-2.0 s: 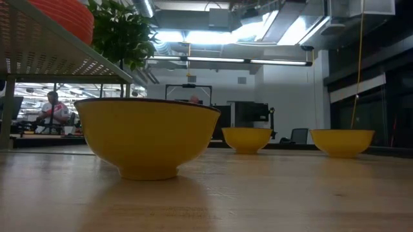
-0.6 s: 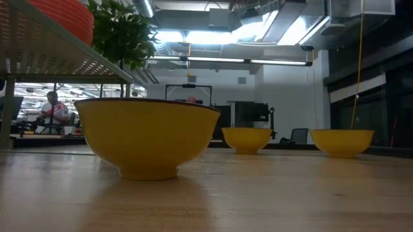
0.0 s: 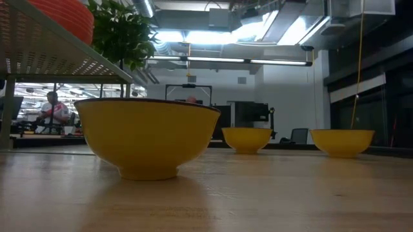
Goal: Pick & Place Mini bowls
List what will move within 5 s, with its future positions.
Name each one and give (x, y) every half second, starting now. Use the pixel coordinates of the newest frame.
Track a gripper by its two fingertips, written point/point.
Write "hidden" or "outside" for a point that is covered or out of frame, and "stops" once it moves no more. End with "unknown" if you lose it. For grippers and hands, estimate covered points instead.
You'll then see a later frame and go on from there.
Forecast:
red bowl: hidden hidden (85, 1) (77, 1) (76, 3) (74, 4) (72, 4) (69, 5) (63, 6) (60, 9) (61, 10)

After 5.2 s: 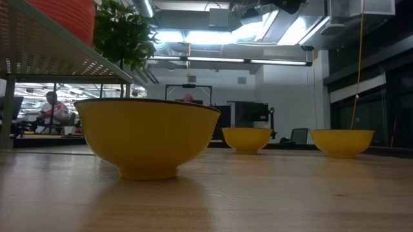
right gripper: outside outside outside outside outside (299, 28)/(305, 6) (314, 49)/(318, 29) (320, 69)/(326, 53) (319, 70)/(321, 66) (318, 72)/(319, 70) (318, 73)/(318, 72)

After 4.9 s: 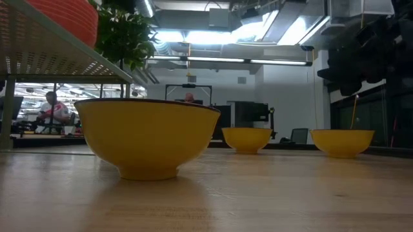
stack of red bowls: (63, 23) (63, 23) (63, 23) (63, 23) (63, 23) (62, 22) (58, 18) (54, 14) (52, 13) (54, 14) (61, 17)
red bowl: (64, 15) (64, 15) (64, 15) (64, 15) (64, 15) (63, 14) (59, 10) (55, 6) (53, 4) (55, 5) (62, 8)

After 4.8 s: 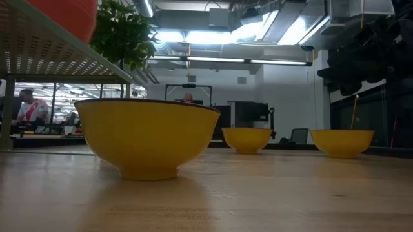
stack of red bowls: (60, 17) (61, 17) (62, 17) (62, 14) (28, 7) (21, 5) (21, 5) (21, 5) hidden hidden hidden

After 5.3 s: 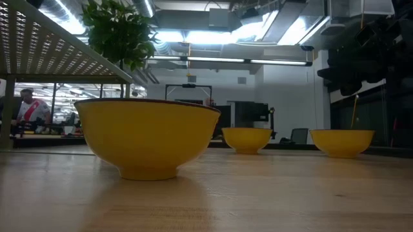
left gripper: outside outside outside outside outside outside (188, 81)/(190, 79) (185, 110)/(188, 108) (176, 129)/(181, 126) (172, 140)/(177, 138) (175, 133)/(179, 130)

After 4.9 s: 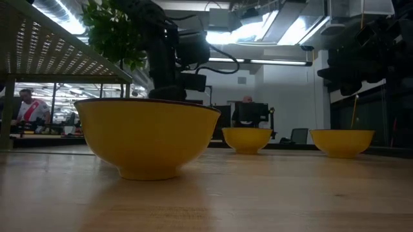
yellow bowl: hidden hidden (182, 78) (152, 42) (95, 24) (61, 18) (48, 18) (49, 23) (48, 25) (45, 23) (37, 19)
left gripper: (174, 138)/(178, 136) (180, 111)/(183, 108) (173, 78)/(176, 75) (131, 42)/(135, 38) (58, 17)/(63, 13) outside outside outside outside outside outside

